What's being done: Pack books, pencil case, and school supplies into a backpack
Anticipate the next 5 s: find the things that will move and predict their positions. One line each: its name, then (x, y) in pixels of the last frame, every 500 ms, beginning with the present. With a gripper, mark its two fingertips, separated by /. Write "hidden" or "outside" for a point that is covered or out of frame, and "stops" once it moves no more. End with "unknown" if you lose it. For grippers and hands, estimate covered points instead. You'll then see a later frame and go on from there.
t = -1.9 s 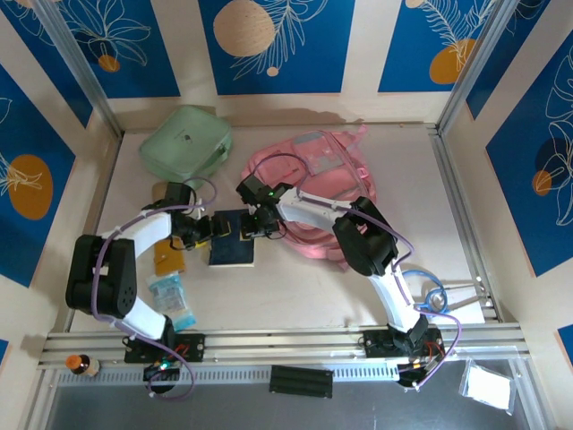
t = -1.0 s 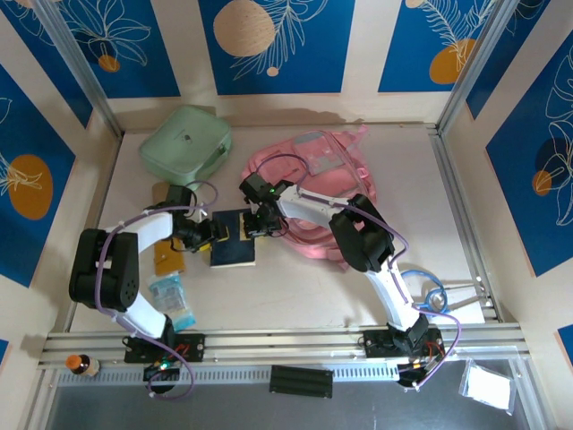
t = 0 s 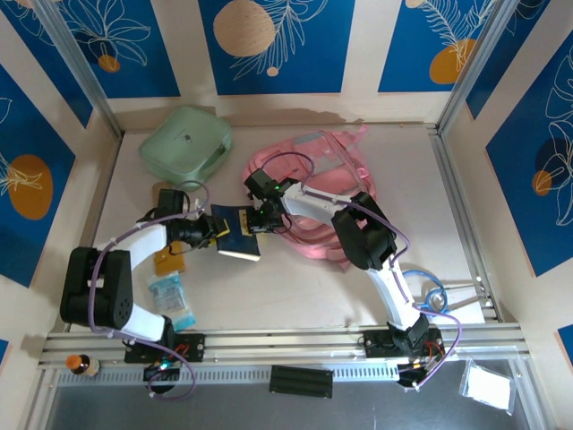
dark blue book: (235, 232) (231, 228) (226, 200) (234, 179) (250, 172) (266, 166) (302, 166) (351, 170) (390, 174) (391, 179) (392, 181)
left gripper: (228, 228)/(221, 236) (225, 225)/(220, 230) (221, 201)/(218, 205) (230, 182)/(227, 187) (246, 177)/(243, 181) (261, 171)/(259, 176) (289, 185)/(286, 189) (324, 210)/(320, 215) (352, 229)/(346, 235) (349, 224)/(342, 231) (346, 219)/(340, 226)
right gripper: (249, 225)/(249, 230) (247, 218)/(248, 225) (269, 197)/(278, 206) (286, 182)/(297, 192) (287, 176)/(295, 186) (287, 170)/(293, 180) (314, 172)/(318, 180) (357, 178)/(361, 185) (392, 184)/(395, 190) stops

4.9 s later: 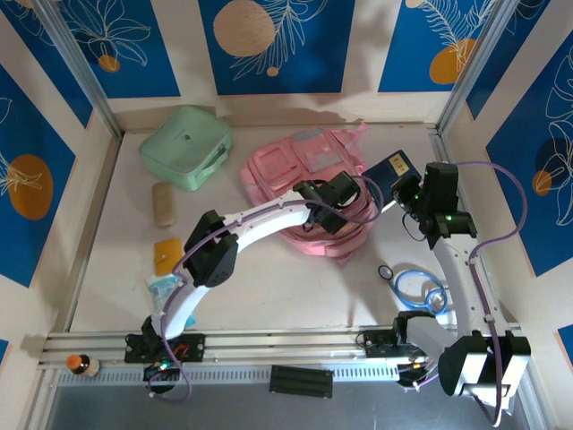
dark blue book: (392, 180) (393, 182) (394, 182) (395, 188) (382, 190) (349, 184) (318, 179) (312, 180) hidden hidden hidden
left gripper: (346, 220)/(340, 228) (343, 214)/(338, 221) (339, 208)/(334, 214) (321, 179)/(318, 185) (311, 162)/(310, 167) (314, 161)/(312, 166) (315, 159)/(313, 165) (314, 157)/(312, 163) (321, 165)/(317, 174) (279, 183)/(276, 193) (259, 185)/(256, 194)
right gripper: (392, 188)/(395, 193) (393, 190)/(395, 195) (394, 191)/(397, 196) (396, 195)/(398, 200) (386, 195)/(388, 201) (358, 191)/(361, 197) (333, 189)/(336, 194) (337, 180)/(332, 199) (356, 193)/(363, 214) (357, 207)/(371, 225) (347, 214)/(362, 232)

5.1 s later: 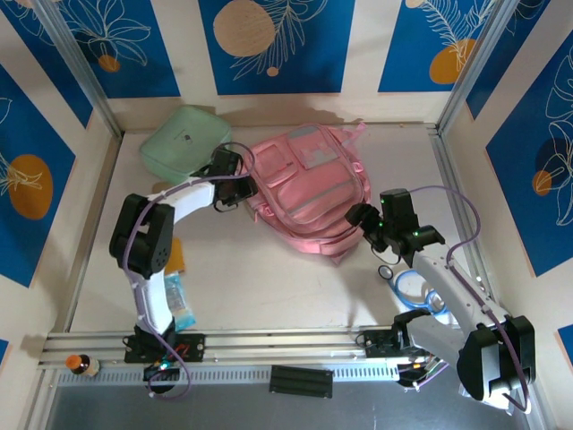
pink backpack: (310, 188) (310, 188) (305, 185) (302, 175) (306, 174) stops
left gripper: (257, 185)/(254, 193) (257, 187)/(255, 192) (253, 186)/(252, 190) (258, 191)/(256, 195) (265, 193)/(262, 197) (267, 193)/(264, 197) stops
right gripper: (346, 215)/(361, 233) (342, 221)/(357, 237) (341, 215)/(347, 223) (348, 189)/(352, 196) (328, 197)/(336, 206) (278, 221)/(286, 229) (273, 213)/(280, 219) (276, 212)/(280, 216) (283, 215)/(286, 218) (286, 215)/(289, 219) (299, 220)/(302, 224)

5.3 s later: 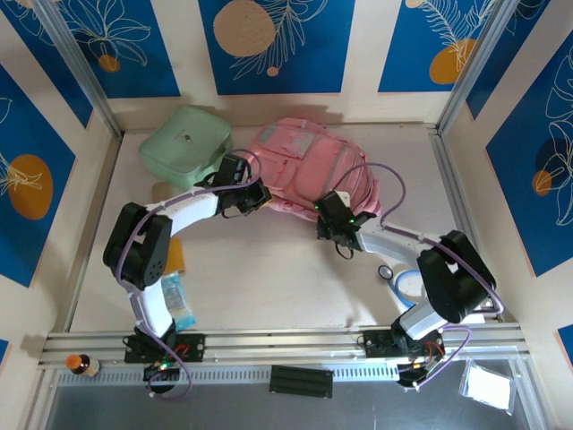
pink backpack: (312, 173) (303, 176) (295, 179) stops
left gripper: (271, 196)/(269, 201) (265, 201)/(259, 210) (258, 205)/(249, 219) (262, 210)/(255, 221) (267, 214)/(261, 223) (269, 214)/(265, 219) (269, 214)/(267, 218) (269, 214)/(267, 218) (269, 214)/(266, 217) stops
right gripper: (318, 228)/(321, 231) (298, 229)/(301, 234) (278, 231)/(281, 236) (280, 232)/(283, 237) (282, 233)/(286, 238) (288, 231)/(292, 237) (288, 229)/(292, 235) (286, 228)/(289, 233) (292, 230)/(295, 234) (300, 232)/(303, 236) (310, 230)/(312, 235)

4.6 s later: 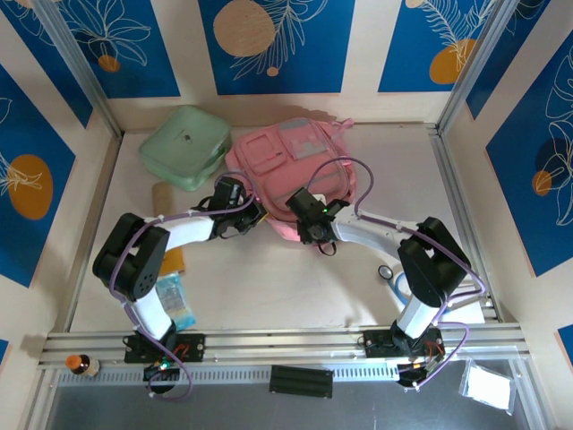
left gripper: (268, 212)/(265, 216) (265, 211)/(262, 215) (262, 211)/(259, 214) (259, 207)/(256, 212) (250, 195)/(242, 207) (235, 200)/(225, 218) (237, 209)/(225, 227) (235, 214)/(229, 225) (235, 216)/(232, 221) (235, 216)/(232, 221) (240, 218)/(236, 224)
right gripper: (300, 232)/(303, 236) (313, 230)/(315, 234) (315, 230)/(316, 235) (319, 229)/(321, 234) (302, 230)/(304, 236) (253, 228)/(257, 234) (249, 232)/(253, 237) (263, 236)/(266, 240) (291, 233)/(292, 237) (315, 216)/(316, 220) (329, 201)/(330, 207)

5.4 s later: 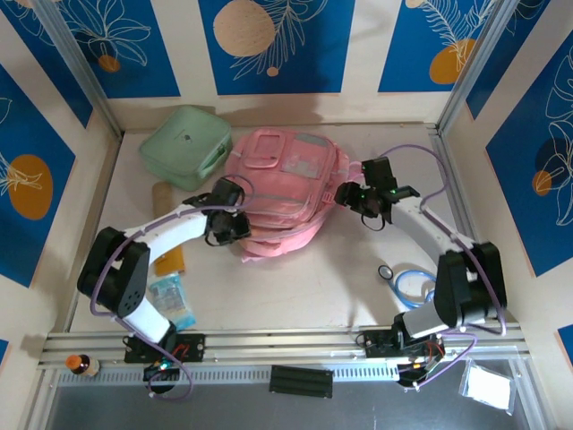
pink backpack: (286, 191) (286, 193) (286, 193) (286, 193) (280, 198) stops
left gripper: (250, 228)/(247, 236) (271, 218)/(265, 229) (284, 222)/(272, 229) (284, 214)/(271, 224) (272, 210)/(266, 217) stops
right gripper: (336, 194)/(341, 202) (334, 189)/(346, 201) (340, 187)/(355, 201) (335, 189)/(352, 204) (324, 171)/(337, 189) (317, 172)/(326, 185) (321, 176)/(324, 182) (318, 182)/(321, 185) (317, 184)/(319, 187) (321, 184)/(323, 188) (322, 186)/(325, 192)

